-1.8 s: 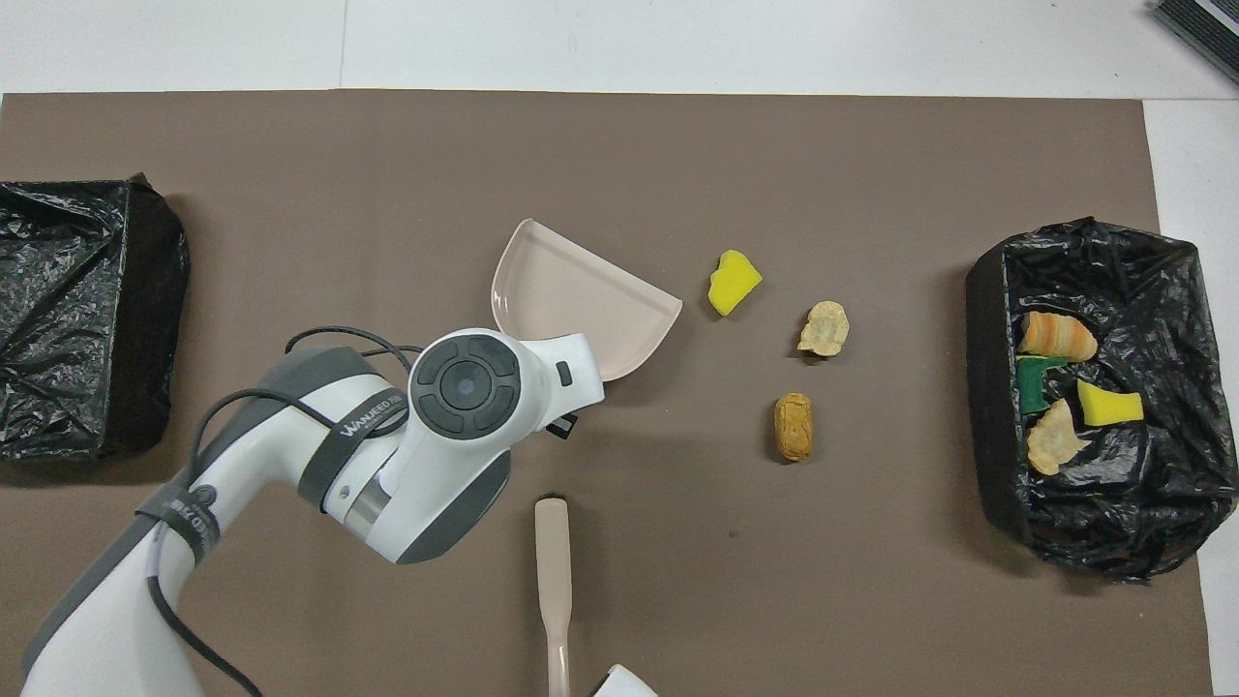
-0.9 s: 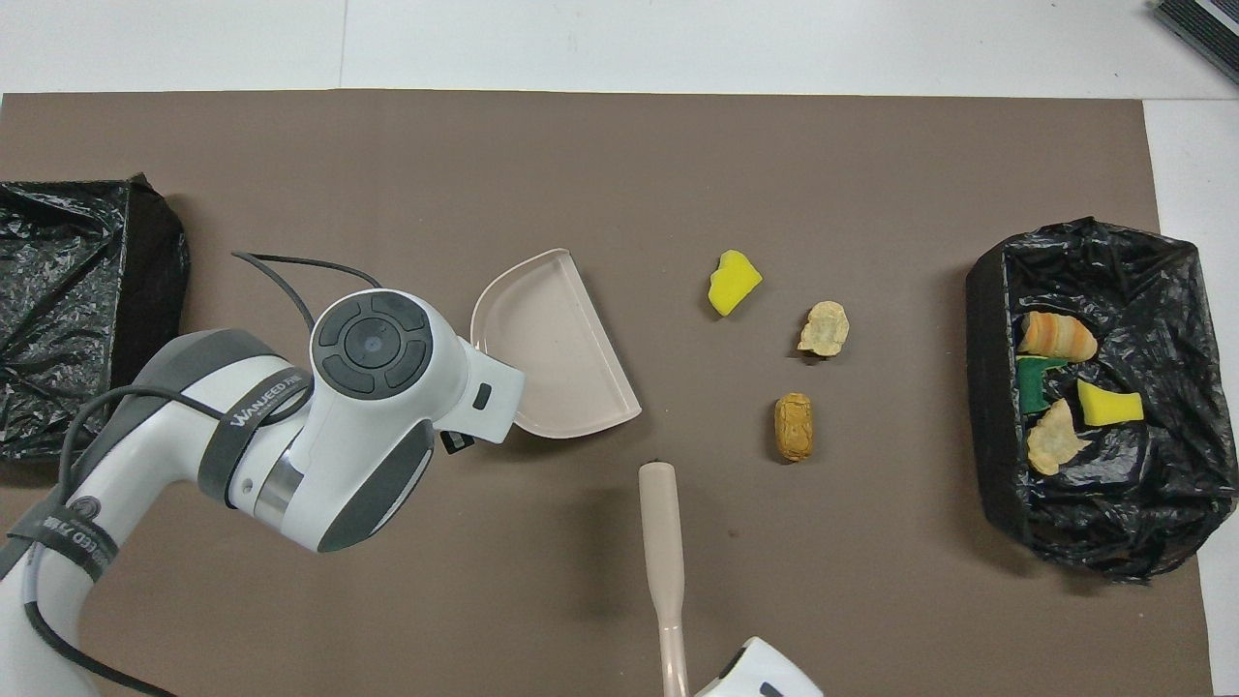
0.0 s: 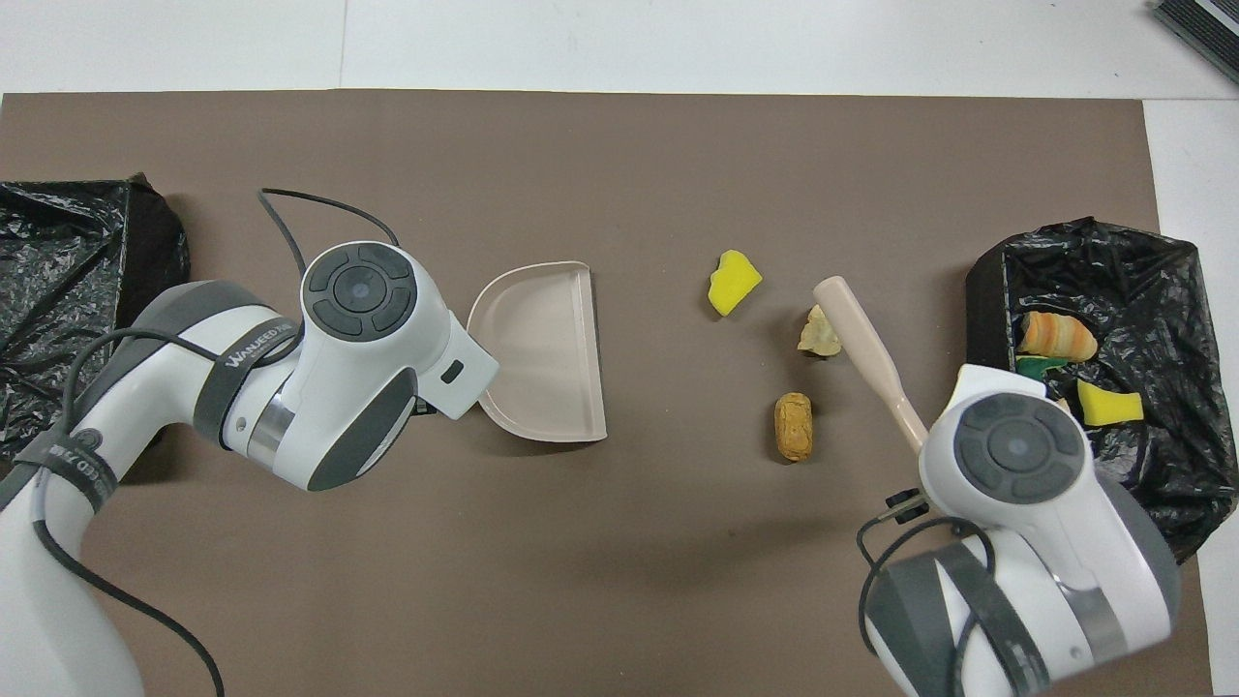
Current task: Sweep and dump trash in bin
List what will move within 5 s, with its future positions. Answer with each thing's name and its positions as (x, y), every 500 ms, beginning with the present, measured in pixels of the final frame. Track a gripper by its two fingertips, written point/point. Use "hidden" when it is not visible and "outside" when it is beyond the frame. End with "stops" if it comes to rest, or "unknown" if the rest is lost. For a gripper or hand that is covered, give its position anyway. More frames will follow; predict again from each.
beige dustpan: (515, 354) (517, 354) (517, 358) (522, 360) (518, 363) (521, 366) (526, 386) (568, 423) (582, 430) stops
beige hand brush: (887, 383) (881, 344) (815, 359) (676, 375) (577, 399) (700, 397) (830, 443) (879, 485) (866, 497) (770, 497) (677, 498)
yellow sponge piece: (734, 283) (734, 283) (734, 283) (617, 289) (526, 319) (513, 333) (520, 353) (562, 387) (574, 395) stops
pale croissant piece: (823, 329) (845, 325) (791, 340) (645, 351) (541, 378) (519, 387) (524, 408) (566, 439) (580, 446) stops
brown bread roll: (794, 426) (794, 426) (794, 426) hidden (794, 426) hidden (796, 430) (814, 446) (804, 454) (728, 450) (629, 452)
robot's left gripper: (428, 371)/(426, 346) (431, 369)/(429, 344) (431, 373)/(429, 348) (434, 379)/(431, 354) (435, 384)/(432, 360) (435, 387)/(431, 362) (439, 407)/(437, 382) (479, 444)/(476, 419) (496, 456)/(493, 431) stops
robot's right gripper: (954, 482)/(931, 492) (938, 420)/(918, 431) (850, 450)/(829, 455) (699, 464)/(679, 468) (585, 513)/(563, 517) (726, 506)/(703, 510) (887, 547)/(865, 554) (934, 589)/(912, 596) (915, 608)/(893, 612) (789, 604)/(768, 605) (680, 619)/(659, 620)

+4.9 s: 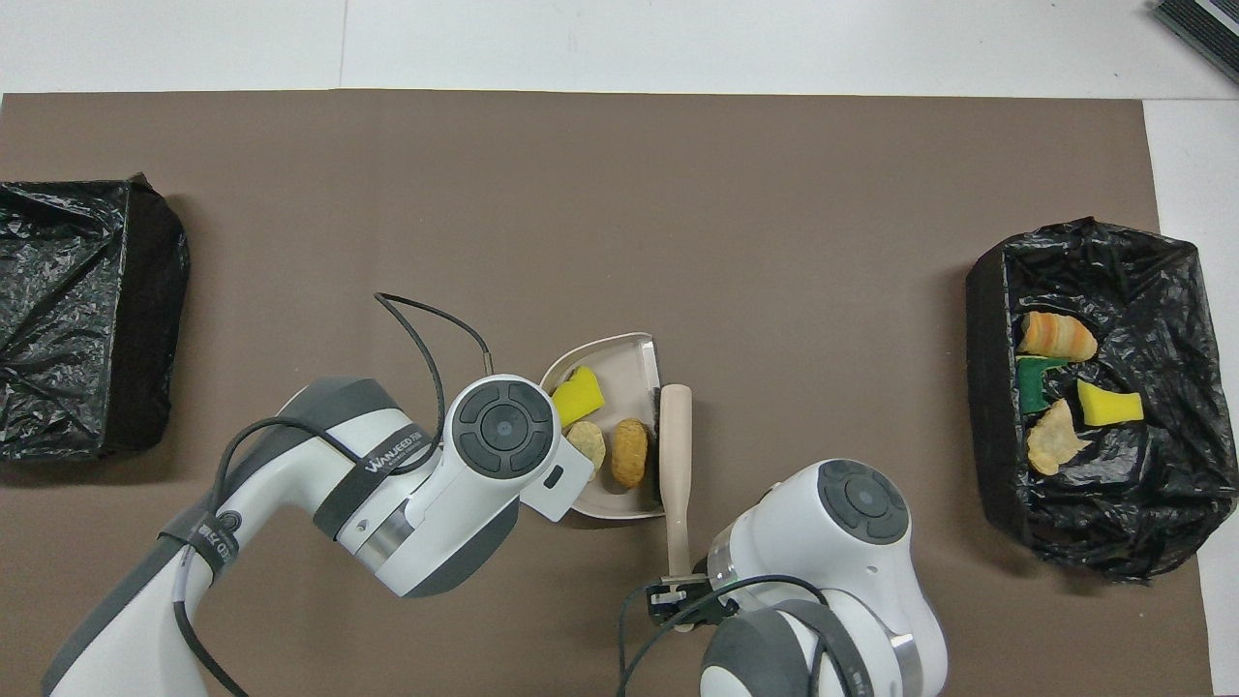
beige dustpan: (585, 430) (577, 428) (545, 414) (443, 378) (261, 328) (77, 297) (0, 291) (0, 302) (0, 296) hidden hidden
beige hand brush: (678, 503) (673, 460) (732, 460) (705, 495) (626, 528) (585, 552) stops
yellow sponge piece: (577, 395) (568, 391) (535, 375) (430, 341) (250, 292) (72, 255) hidden hidden hidden hidden (22, 253)
pale croissant piece: (583, 447) (573, 441) (536, 428) (430, 398) (251, 356) hidden hidden hidden hidden hidden (43, 308)
brown bread roll: (629, 453) (629, 444) (596, 433) (494, 401) (315, 356) (117, 331) (0, 325) hidden hidden hidden (57, 372)
robot's left gripper: (498, 457)/(494, 432) (495, 455)/(491, 430) (460, 435)/(458, 410) (351, 409)/(348, 382) (154, 371)/(148, 342) outside outside outside outside outside outside
robot's right gripper: (693, 617)/(671, 618) (668, 584)/(646, 588) (790, 575)/(765, 580) (767, 624)/(743, 630) (632, 640)/(609, 641) (595, 679)/(573, 682) (598, 673)/(575, 675) (605, 651)/(545, 655) (693, 466)/(616, 468) (834, 348)/(754, 351) (1008, 323)/(910, 321)

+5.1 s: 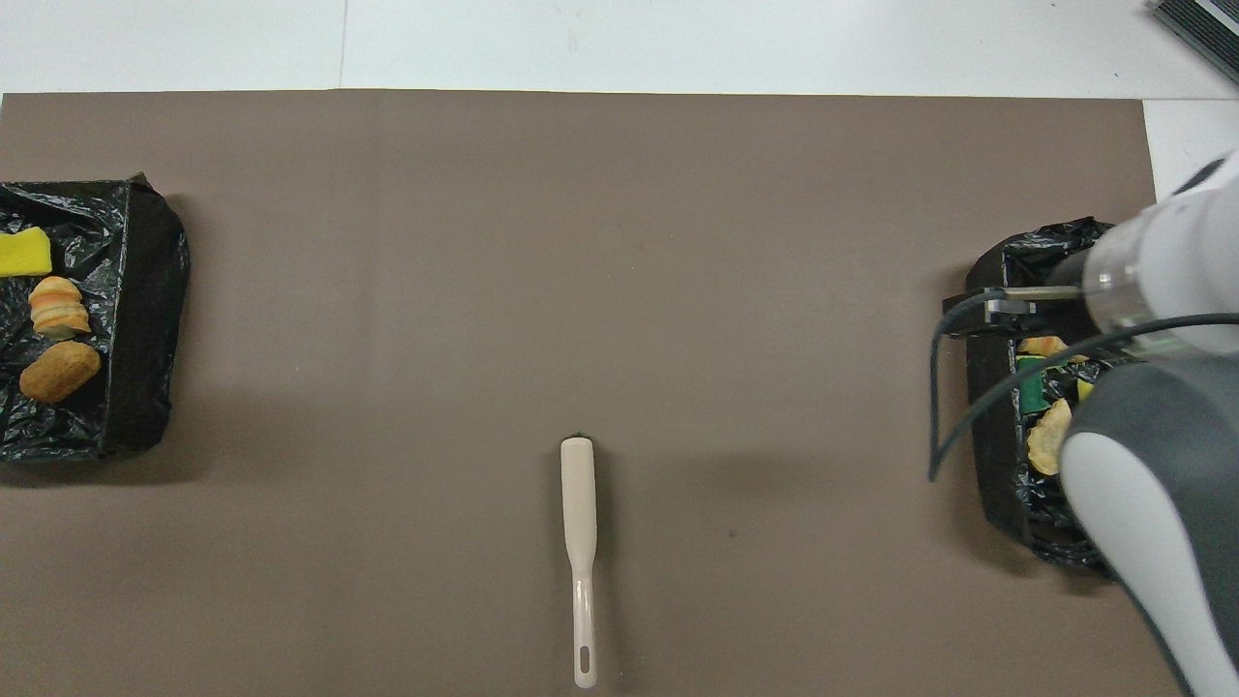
beige dustpan: hidden (0, 263) (185, 243) (420, 257) (562, 292) (600, 302) (610, 319) stops
robot's left gripper: outside outside (45, 275)/(39, 245) (343, 329)/(325, 307) (534, 375)/(508, 369) (586, 383)/(561, 379) (608, 390)/(556, 383) (506, 337)/(427, 323) (314, 301)/(222, 278) (271, 292)/(172, 266) (207, 346)/(96, 320)
robot's right gripper: (1053, 327)/(951, 324) outside/(1147, 359) (1227, 371)/(1113, 363) (1215, 396)/(1105, 386) stops

